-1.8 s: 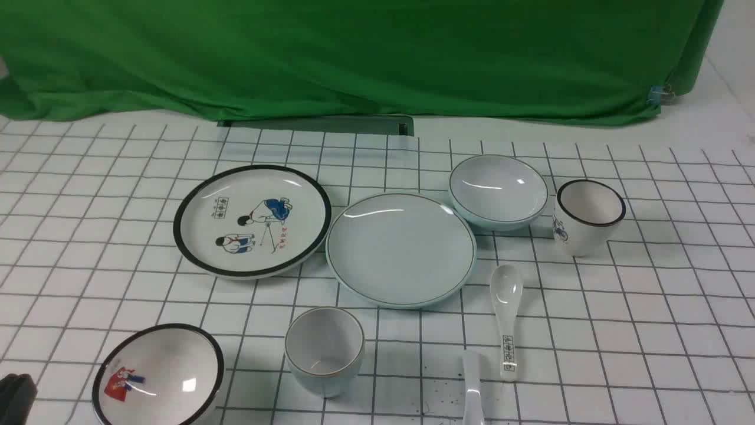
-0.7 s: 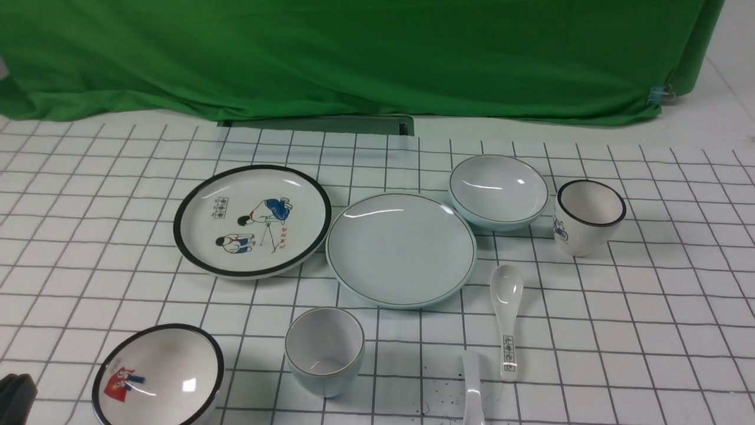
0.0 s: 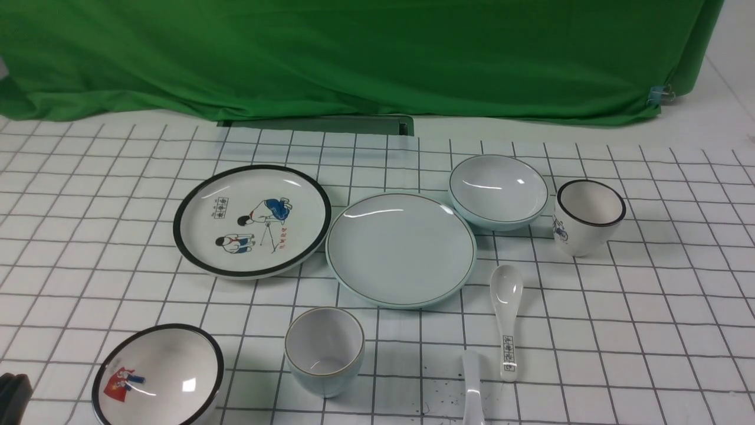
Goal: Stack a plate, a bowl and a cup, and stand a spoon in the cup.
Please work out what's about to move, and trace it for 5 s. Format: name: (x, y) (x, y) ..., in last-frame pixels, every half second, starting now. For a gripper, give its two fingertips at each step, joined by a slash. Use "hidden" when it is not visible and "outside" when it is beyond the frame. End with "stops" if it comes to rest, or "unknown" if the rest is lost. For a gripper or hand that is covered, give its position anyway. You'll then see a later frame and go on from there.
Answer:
pale blue bowl: (498, 192) (498, 192) (498, 192) (498, 192) (498, 192) (498, 192) (498, 192) (495, 182) (477, 167) (410, 200) (399, 221)
robot's left gripper: (12, 387)/(13, 388) (18, 352)/(18, 352) outside (51, 271)/(52, 271) (229, 178)/(230, 179) (292, 148)/(293, 149) (298, 163)/(299, 164) (298, 174)/(298, 175) (260, 149)/(261, 150) (211, 163)/(212, 164) (219, 196)/(223, 198)
robot's right gripper: outside outside outside outside (717, 155)/(718, 155) (602, 120)/(604, 119) (529, 156)/(562, 144) (517, 190)/(538, 183) (510, 120)/(515, 118) (436, 168)/(440, 165) (429, 204)/(434, 202)

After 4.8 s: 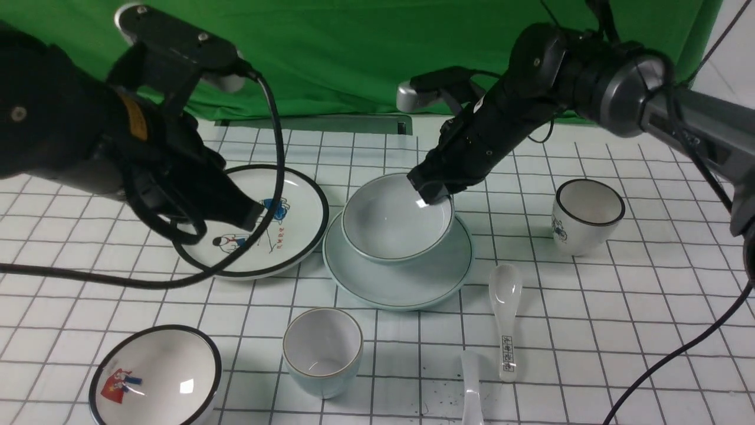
pale blue bowl: (398, 220) (402, 224) (406, 228) (408, 231) stops
pale blue cup: (324, 351) (324, 350) (323, 350) (337, 326) (375, 267) (405, 219) stops
plain pale blue spoon: (473, 404) (473, 404) (473, 404) (473, 404) (473, 404) (473, 404) (473, 404) (473, 404) (472, 366) (471, 329) (440, 229)
robot's left gripper: (216, 193)/(218, 194) (235, 220)/(258, 230) (276, 313)/(320, 342) (326, 274)/(329, 276) (385, 193)/(388, 195) (377, 177)/(399, 190) (284, 65)/(307, 78) (203, 306)/(203, 306) (187, 348)/(187, 348) (189, 346)/(189, 346) (196, 329)/(197, 329)
robot's right gripper: (424, 193)/(428, 191) (427, 213)/(446, 203) (492, 95)/(521, 75) (520, 72)/(551, 52) (555, 19)/outside (560, 9)/outside (580, 143)/(616, 117) (466, 349)/(503, 324) (448, 376)/(489, 356) (441, 319)/(456, 311) (409, 64)/(426, 60)

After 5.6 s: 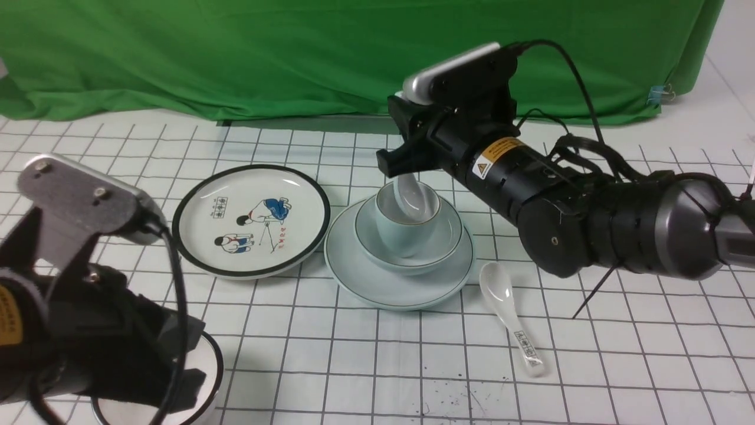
robot's left gripper: (191, 331)/(192, 332) (85, 342)/(85, 343) (45, 334)/(46, 335) (46, 335)/(47, 336) (45, 334)/(46, 335) (42, 332)/(43, 333) (42, 332)/(43, 333) (44, 331)/(45, 332) outside (16, 386)/(17, 386) (16, 386)/(17, 386)
robot's right gripper: (392, 104)/(411, 96) (476, 13)/(482, 11) (670, 99)/(672, 98) (697, 95)/(702, 92) outside outside outside outside outside stops

